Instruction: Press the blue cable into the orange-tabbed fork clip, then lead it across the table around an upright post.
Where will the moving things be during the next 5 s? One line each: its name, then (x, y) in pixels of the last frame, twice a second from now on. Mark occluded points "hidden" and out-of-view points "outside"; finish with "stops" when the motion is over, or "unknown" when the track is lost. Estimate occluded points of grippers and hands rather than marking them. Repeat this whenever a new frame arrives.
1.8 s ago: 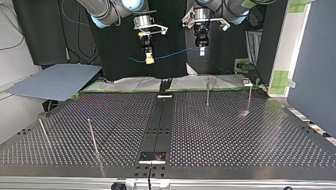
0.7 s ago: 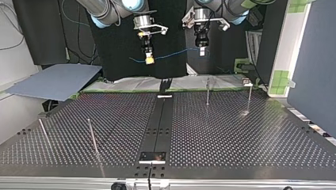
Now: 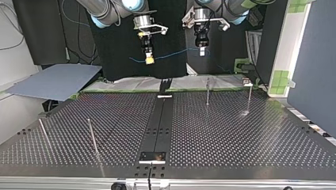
blue cable: (186, 50) (186, 50) (186, 50) (186, 50) (186, 50) (186, 50) (186, 47) (185, 45) (186, 48) (188, 54) (191, 59)
robot's left gripper: (202, 55) (202, 55) (202, 55) (202, 55) (202, 53) (203, 52) (203, 52) (203, 52) (204, 50) (207, 57) (213, 63)
robot's right gripper: (150, 60) (150, 60) (150, 60) (150, 60) (150, 60) (150, 60) (146, 55) (146, 51) (147, 57) (153, 61) (157, 66)

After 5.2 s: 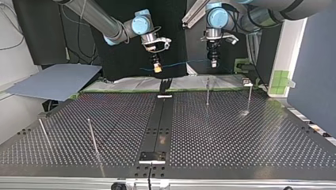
blue cable: (192, 61) (192, 66) (193, 70) (194, 73) (194, 74) (193, 76) (193, 76) (192, 77) (192, 77) (192, 78) (192, 81)
robot's left gripper: (214, 66) (212, 70) (214, 76) (215, 79) (216, 84) (218, 87) (218, 87) (218, 91) (221, 92) (220, 90) (218, 79)
robot's right gripper: (158, 69) (159, 72) (161, 74) (161, 78) (160, 78) (159, 79) (158, 80) (157, 84) (153, 88) stops

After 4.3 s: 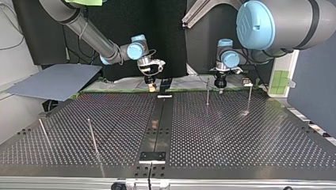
robot's left gripper: (220, 92) (220, 86) (217, 77) (215, 69) (211, 70) (210, 71) (209, 72) (211, 71) (214, 71) (214, 70) (208, 75)

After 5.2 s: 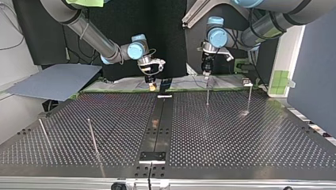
blue cable: (192, 81) (192, 81) (192, 81) (192, 83) (192, 84) (192, 85) (192, 85) (192, 85) (186, 89) (179, 94) (174, 100)
robot's left gripper: (206, 77) (199, 80) (198, 84) (197, 84) (196, 89) (196, 90) (199, 90) (199, 90) (192, 93) (181, 93) (181, 99)
robot's right gripper: (153, 87) (153, 87) (153, 87) (153, 87) (153, 87) (154, 86) (154, 86) (153, 86) (151, 90) (149, 96) (144, 103)

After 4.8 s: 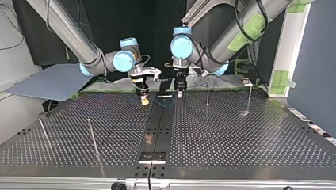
blue cable: (175, 97) (173, 104) (169, 111) (162, 121) (155, 129) (147, 136) (138, 137) (127, 136) (118, 134) (112, 134) (110, 132)
robot's left gripper: (180, 97) (180, 102) (180, 108) (177, 118) (170, 128) (164, 138) (157, 143) (145, 144) (128, 140) (121, 141) (120, 139)
robot's right gripper: (146, 99) (141, 108) (133, 116) (117, 123) (110, 125) (93, 129) (76, 132) (62, 133) (49, 134) (41, 134) (36, 133)

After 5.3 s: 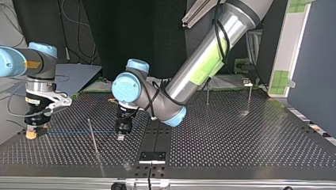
blue cable: (110, 132) (111, 134) (113, 132) (114, 129) (116, 126) (117, 128) (118, 130) stops
robot's left gripper: (121, 139) (124, 140) (126, 135) (125, 134) (124, 133) (125, 130) (127, 130) (129, 131) (133, 128) (132, 129) (135, 131)
robot's right gripper: (36, 132) (37, 132) (43, 130) (53, 123) (70, 114) (84, 103) (88, 96) (92, 92) (92, 90) (89, 88) (86, 85)

